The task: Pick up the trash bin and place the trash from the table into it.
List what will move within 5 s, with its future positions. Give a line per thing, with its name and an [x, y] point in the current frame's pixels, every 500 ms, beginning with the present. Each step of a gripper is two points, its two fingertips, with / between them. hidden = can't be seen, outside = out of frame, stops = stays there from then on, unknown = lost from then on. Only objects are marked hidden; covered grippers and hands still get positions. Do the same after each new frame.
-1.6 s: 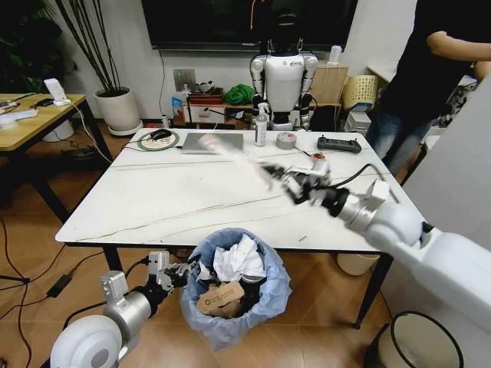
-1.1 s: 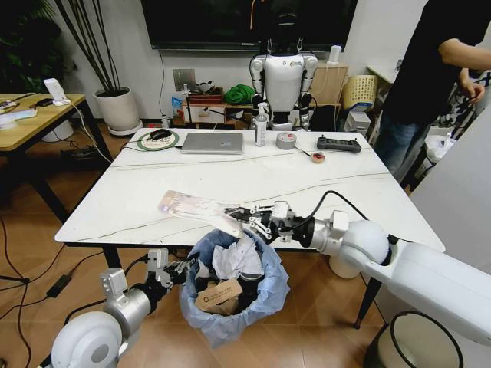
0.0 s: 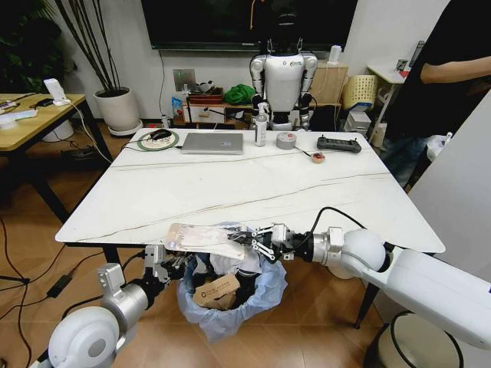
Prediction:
trash bin with blue liner: [232, 280] [230, 280] [230, 280] [231, 281] [233, 285] [230, 289] [228, 293] stops
flat pinkish-white plastic package: [206, 240] [209, 245] [212, 250] [214, 254] [215, 256] [215, 259] [214, 263] stops
robot's left gripper: [194, 251]/[194, 251] [194, 250]/[194, 250] [193, 249]/[194, 249] [195, 252]/[195, 252] [196, 255]/[196, 255] [194, 259]/[194, 259] [192, 263]/[192, 263] [191, 261]/[191, 261] [190, 261]/[191, 261] [189, 260]/[189, 260] [190, 264]/[190, 264]
robot's right gripper: [233, 238]/[233, 238] [238, 243]/[238, 243] [236, 247]/[236, 247] [236, 244]/[235, 253] [239, 244]/[237, 256] [244, 236]/[241, 271] [264, 207]/[255, 242] [340, 169]/[318, 184] [381, 180]/[355, 190] [423, 211]/[392, 216] [458, 236]/[422, 239]

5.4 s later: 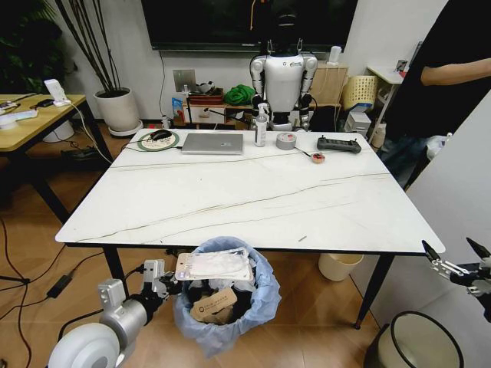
trash bin with blue liner: [226, 293] [219, 292] [212, 294] [217, 297] [219, 297] stops
flat pinkish-white plastic package: [213, 265] [208, 267] [203, 270] [208, 271] [210, 272] stops
robot's left gripper: [191, 265]/[191, 265] [186, 267]/[186, 267] [178, 267]/[178, 267] [182, 271]/[182, 271] [184, 272]/[184, 272] [183, 272]/[183, 272] [183, 273]/[183, 273] [183, 273]/[183, 273] [183, 273]/[183, 273] [184, 276]/[184, 276] [184, 277]/[185, 277]

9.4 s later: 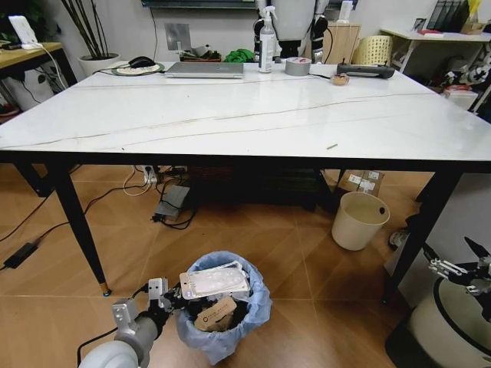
trash bin with blue liner: [223, 304] [224, 304] [224, 304] [224, 304] [223, 303] [221, 303] [217, 304] [213, 305] stops
flat pinkish-white plastic package: [214, 281] [215, 281] [215, 281] [215, 281] [215, 280] [213, 280] [209, 282] [205, 284] stops
robot's left gripper: [188, 281]/[188, 280] [188, 280]/[188, 280] [189, 280]/[189, 280] [189, 280]/[189, 280] [188, 280]/[188, 280] [188, 279]/[188, 279] [188, 285]/[188, 285] [179, 288]/[179, 288] stops

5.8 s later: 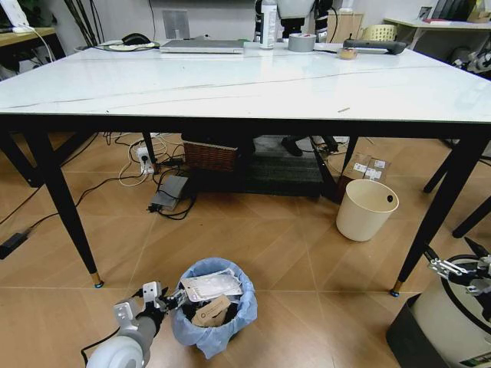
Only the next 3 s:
robot's left gripper: [168, 290]/[187, 284] [163, 293]/[189, 287] [162, 304]/[190, 301] [164, 308]/[192, 307] [168, 298]/[196, 299] [154, 273]/[185, 275] [136, 264]/[168, 264]

